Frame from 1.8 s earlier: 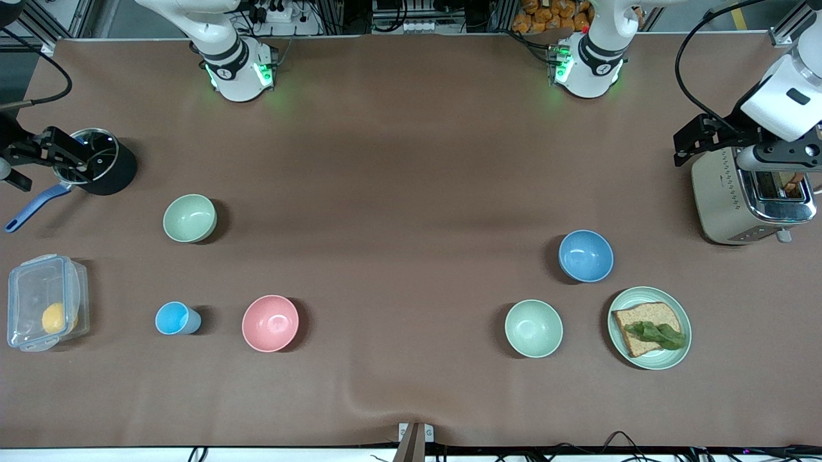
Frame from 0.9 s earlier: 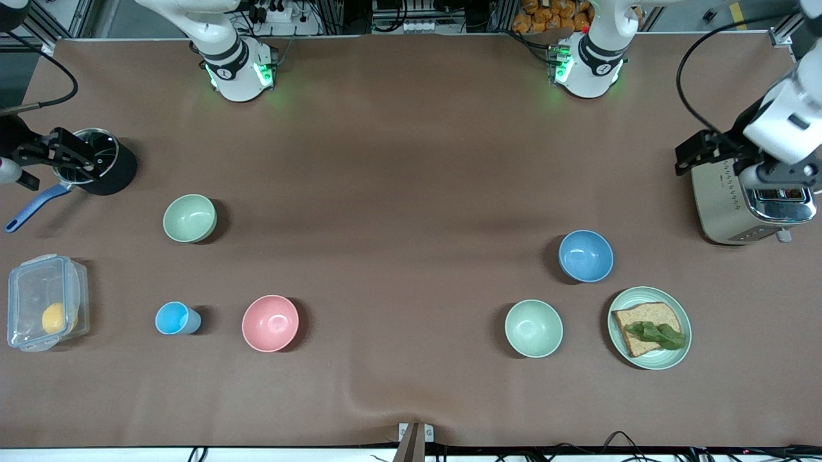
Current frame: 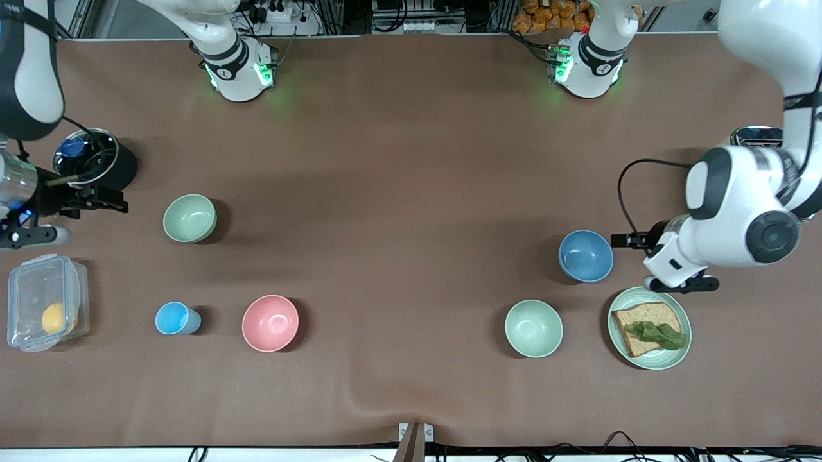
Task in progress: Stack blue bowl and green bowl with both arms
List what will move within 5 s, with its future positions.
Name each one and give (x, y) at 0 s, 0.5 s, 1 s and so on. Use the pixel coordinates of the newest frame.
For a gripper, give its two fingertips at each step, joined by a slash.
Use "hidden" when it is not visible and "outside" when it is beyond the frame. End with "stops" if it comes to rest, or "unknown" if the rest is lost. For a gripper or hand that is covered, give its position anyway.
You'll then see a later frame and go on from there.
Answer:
green bowl: (190, 218) (190, 218) (190, 218) (190, 218) (190, 218) (190, 222) (200, 220) (228, 216) (271, 211) (314, 207) (358, 195)
blue bowl: (586, 257) (586, 257) (586, 257) (583, 262) (594, 260) (582, 247) (564, 240) (556, 237) stops
robot's left gripper: (616, 242)/(655, 240) (596, 253)/(631, 252) (589, 259)/(619, 258) (600, 261)/(604, 261) (617, 261)/(619, 261) (610, 245)/(613, 245) (579, 233)/(581, 233) stops
robot's right gripper: (81, 214)/(125, 208) (117, 226)/(156, 221) (131, 232)/(167, 225) (139, 233)/(170, 226) (153, 231)/(172, 227) (166, 230)/(167, 230) (174, 226)/(175, 226) (195, 220)/(197, 220) (232, 215)/(233, 215) (289, 204)/(290, 204) (347, 189)/(348, 189)

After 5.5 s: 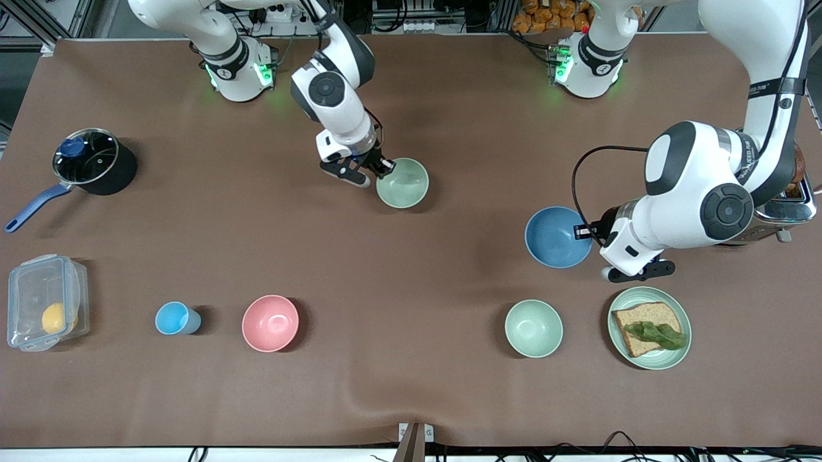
blue bowl: (559, 237) (552, 236) (546, 235) (521, 227) (479, 208) (451, 194) (435, 188) (418, 182) stops
robot's left gripper: (581, 233)/(584, 233) (581, 233)/(584, 233) (579, 232)/(582, 232) (541, 222)/(543, 221) (501, 205)/(504, 204) (472, 186)/(474, 185) (448, 177)/(450, 177) (436, 176)/(438, 176) (432, 175)/(434, 175) (429, 175)/(438, 175) (428, 186)/(461, 179)
robot's right gripper: (381, 176)/(382, 176) (389, 175)/(395, 177) (376, 176)/(397, 192) (364, 190)/(381, 215) (380, 187)/(393, 214) stops

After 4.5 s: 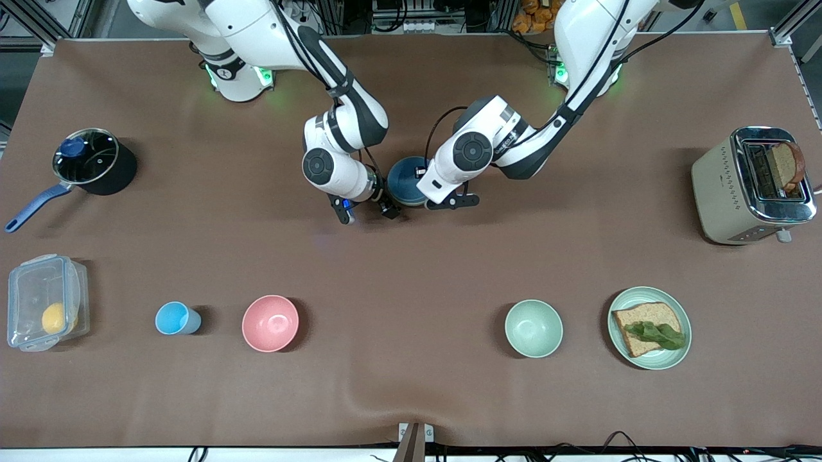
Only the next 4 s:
robot's left gripper: (429, 175)/(438, 175) (429, 186)/(462, 179) (508, 209)/(548, 197) (589, 221)/(636, 214) (630, 204)/(681, 204) (662, 166)/(715, 168) (667, 155)/(722, 158) (681, 156)/(736, 158) (678, 155)/(733, 158)
robot's right gripper: (384, 183)/(398, 209) (381, 183)/(396, 209) (342, 191)/(360, 217) (295, 191)/(318, 215) (197, 196)/(225, 219) (134, 199)/(170, 211) (64, 184)/(108, 187) (65, 176)/(116, 176) (64, 178)/(116, 177)

